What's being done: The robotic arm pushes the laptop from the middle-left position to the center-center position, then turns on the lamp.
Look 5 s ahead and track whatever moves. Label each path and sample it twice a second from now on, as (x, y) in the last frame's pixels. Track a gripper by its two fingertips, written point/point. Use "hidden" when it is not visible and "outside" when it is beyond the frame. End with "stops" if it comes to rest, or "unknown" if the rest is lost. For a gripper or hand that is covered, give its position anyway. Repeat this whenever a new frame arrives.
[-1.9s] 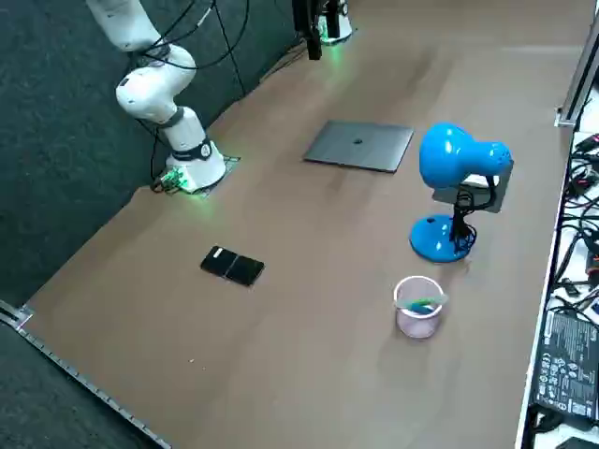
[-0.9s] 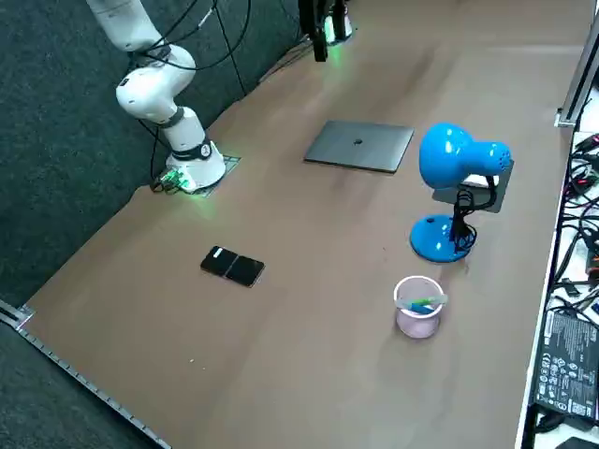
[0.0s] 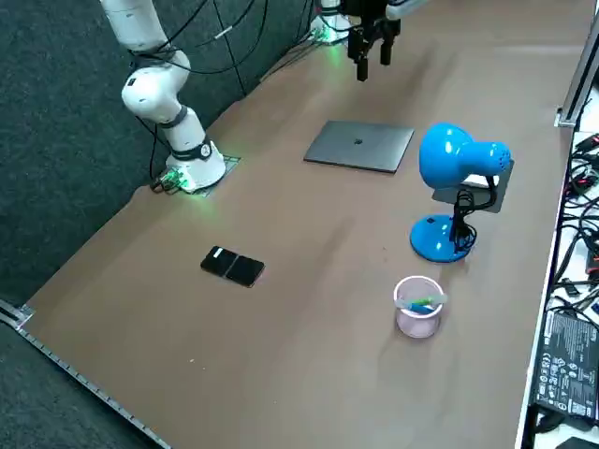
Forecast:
gray closed laptop: (359, 145) (359, 145) (359, 145) (359, 145) (359, 145) (359, 146) (359, 147) (356, 152) (351, 160) (346, 167) (342, 173)
black robot gripper: (362, 80)/(386, 64) (367, 88)/(393, 79) (373, 96)/(401, 94) (372, 105)/(399, 107) (370, 112)/(394, 115) (367, 118)/(392, 121) (365, 123)/(389, 126) (363, 129)/(386, 132) (360, 136)/(382, 139) (356, 142)/(378, 146) (351, 148)/(374, 152)

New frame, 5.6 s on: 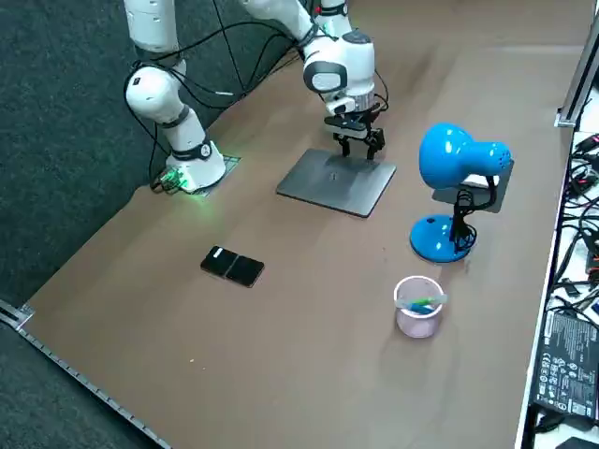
gray closed laptop: (337, 181) (333, 187) (329, 193) stops
black robot gripper: (346, 155)/(370, 160) (342, 161)/(366, 165) (337, 166)/(362, 170) (346, 162)/(372, 163) (361, 152)/(388, 150) (376, 142)/(405, 136) (395, 148)/(417, 140) (408, 160)/(424, 153) (418, 173)/(430, 167) (428, 187)/(435, 181) (431, 202)/(436, 196)

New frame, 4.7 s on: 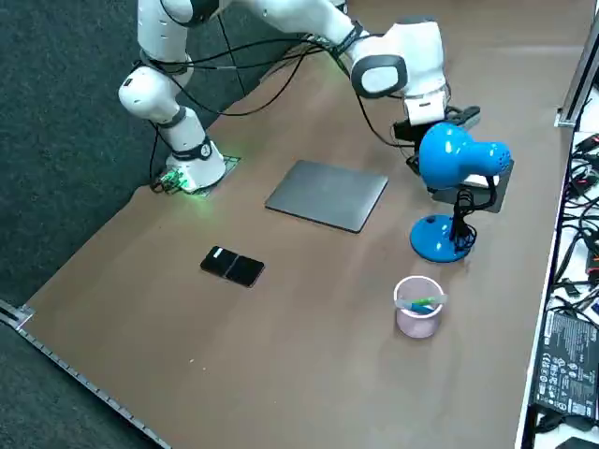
black robot gripper: (431, 192)/(437, 186) (430, 207)/(436, 202) (430, 215)/(436, 210) (431, 219)/(437, 214) (432, 222)/(438, 217) (434, 216)/(439, 211) (436, 202)/(442, 197) (434, 179)/(439, 174) (427, 147)/(432, 141) (417, 116)/(423, 109) (389, 94)/(399, 82)

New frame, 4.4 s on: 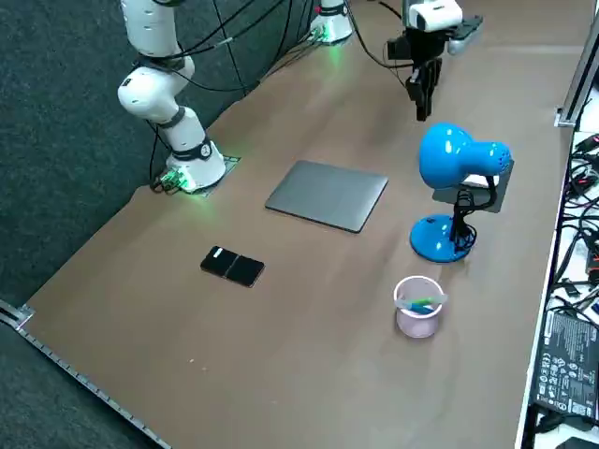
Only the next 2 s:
black robot gripper: (421, 120)/(427, 114) (394, 98)/(403, 86) (366, 76)/(379, 59) (343, 59)/(358, 37) (326, 51)/(343, 27)

